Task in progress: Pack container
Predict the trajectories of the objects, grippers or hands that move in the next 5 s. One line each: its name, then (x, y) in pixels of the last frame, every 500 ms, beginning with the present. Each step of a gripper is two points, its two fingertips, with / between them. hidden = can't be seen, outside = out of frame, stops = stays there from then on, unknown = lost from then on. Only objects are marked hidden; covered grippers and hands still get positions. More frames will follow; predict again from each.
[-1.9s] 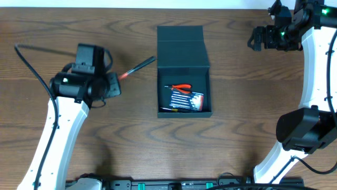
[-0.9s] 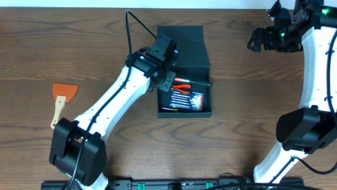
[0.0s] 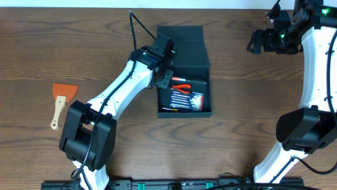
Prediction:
robot's left gripper: (160, 77)/(162, 79) (160, 77)/(162, 78) (155, 75)/(167, 81) (125, 63)/(144, 68) (32, 84)/(62, 80) (47, 95)/(72, 98) (47, 102)/(71, 103) (43, 101)/(66, 103) (48, 102)/(69, 105) (52, 104)/(69, 106) (57, 108)/(68, 109)

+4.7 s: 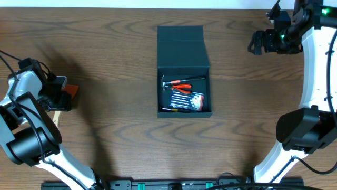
orange scraper with wooden handle: (63, 103) (63, 103) (63, 102) (65, 98) (73, 91) (81, 82) (105, 64) (155, 51) (189, 62) (189, 76) (188, 86)
robot's left gripper: (54, 106)/(70, 108) (59, 108)/(66, 109) (61, 109)/(62, 109) (60, 108)/(62, 108) (67, 102)/(69, 102) (77, 88)/(78, 88) (93, 77)/(95, 77) (156, 55)/(157, 56) (179, 77)/(180, 79) (178, 84)/(179, 85) (174, 83)/(179, 93)

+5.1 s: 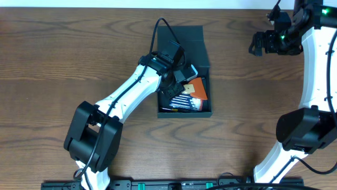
robot's left gripper: (174, 83)/(180, 93) (160, 65)/(170, 77) (102, 41)/(103, 41) (121, 32)/(121, 32) (134, 47)/(134, 47) (142, 42)/(142, 42) (140, 28)/(140, 27) (142, 39)/(143, 39) (123, 38)/(123, 38) (125, 48)/(125, 48) (133, 53)/(133, 53)
robot's right gripper: (249, 51)/(275, 51) (255, 44)/(270, 44) (253, 18)/(253, 18) (239, 13)/(239, 13) (223, 39)/(223, 39) (221, 29)/(221, 29) (217, 20)/(217, 20) (216, 28)/(216, 28) (236, 23)/(236, 23) (230, 38)/(230, 38) (220, 47)/(220, 47)

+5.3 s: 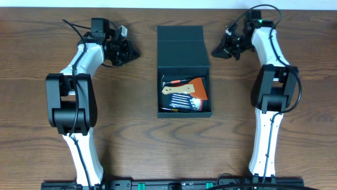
dark box with hinged lid: (184, 72) (184, 72) (183, 72) (182, 71) (180, 70) (180, 67) (181, 64) (182, 59) (184, 57) (185, 56) (187, 56)
robot's left gripper: (138, 54)/(138, 54) (142, 57)/(142, 57) (148, 57)/(148, 57) (152, 56)/(152, 56) (152, 56)/(152, 56) (154, 48)/(154, 48) (157, 50)/(157, 50) (157, 47)/(157, 47) (160, 46)/(160, 46) (159, 38)/(160, 38) (160, 39)/(161, 39)
robot's right gripper: (212, 54)/(212, 54) (206, 54)/(206, 54) (204, 53)/(204, 53) (202, 53)/(202, 53) (201, 51)/(201, 51) (199, 51)/(199, 51) (198, 50)/(198, 50) (199, 53)/(199, 53) (198, 53)/(198, 53) (198, 53)/(198, 53) (212, 55)/(212, 55)

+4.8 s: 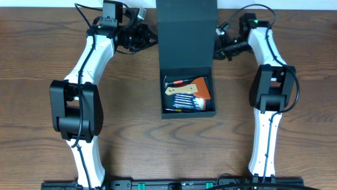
dark box with hinged lid: (186, 56) (187, 56) (189, 77) (190, 93) stops
robot's left gripper: (160, 39)/(160, 39) (162, 42)/(162, 42) (162, 42)/(162, 42) (169, 60)/(169, 60) (117, 53)/(126, 53) (96, 59)/(104, 59) (90, 71)/(98, 71) (105, 82)/(112, 82) (112, 85)/(119, 85) (118, 85)/(126, 86) (101, 69)/(128, 72)
robot's right gripper: (205, 54)/(205, 54) (211, 58)/(211, 58) (205, 62)/(205, 62) (206, 64)/(206, 64) (219, 64)/(220, 64) (240, 34)/(245, 34) (208, 48)/(212, 47) (192, 78)/(195, 77) (192, 88)/(192, 88) (192, 88)/(192, 88) (211, 46)/(236, 45)

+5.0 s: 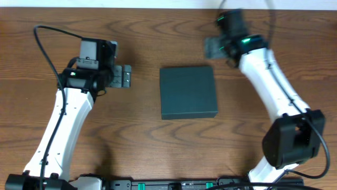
robot's left gripper: (101, 69)/(128, 72) (91, 71)/(118, 75) (89, 86)/(119, 90) (76, 94)/(109, 97) stops
robot's right gripper: (211, 46)/(236, 45) (271, 56)/(294, 64) (247, 88)/(275, 94) (235, 110)/(263, 111) (235, 110)/(264, 111) (242, 114)/(273, 113) (239, 106)/(272, 101) (232, 108)/(261, 104) (233, 108)/(263, 104) (235, 107)/(264, 104) (239, 105)/(268, 105)

